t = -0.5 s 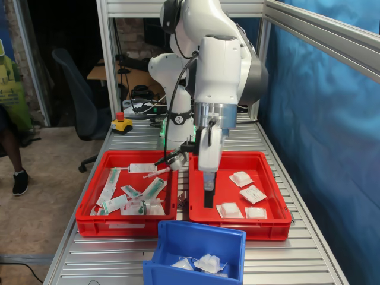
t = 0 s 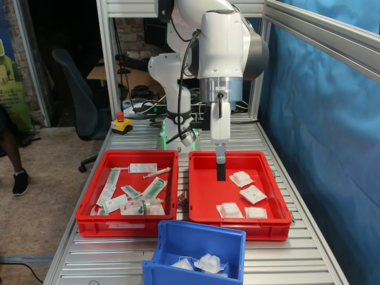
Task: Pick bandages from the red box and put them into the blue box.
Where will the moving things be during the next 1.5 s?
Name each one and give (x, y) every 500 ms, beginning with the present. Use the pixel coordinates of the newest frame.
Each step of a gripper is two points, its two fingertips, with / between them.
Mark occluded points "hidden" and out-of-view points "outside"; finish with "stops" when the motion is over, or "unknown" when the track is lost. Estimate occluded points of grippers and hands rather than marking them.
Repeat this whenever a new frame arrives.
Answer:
robot gripper with black fingers: (221, 180)/(220, 170) (209, 162)/(208, 155) (198, 154)/(198, 147) (194, 156)/(195, 149)

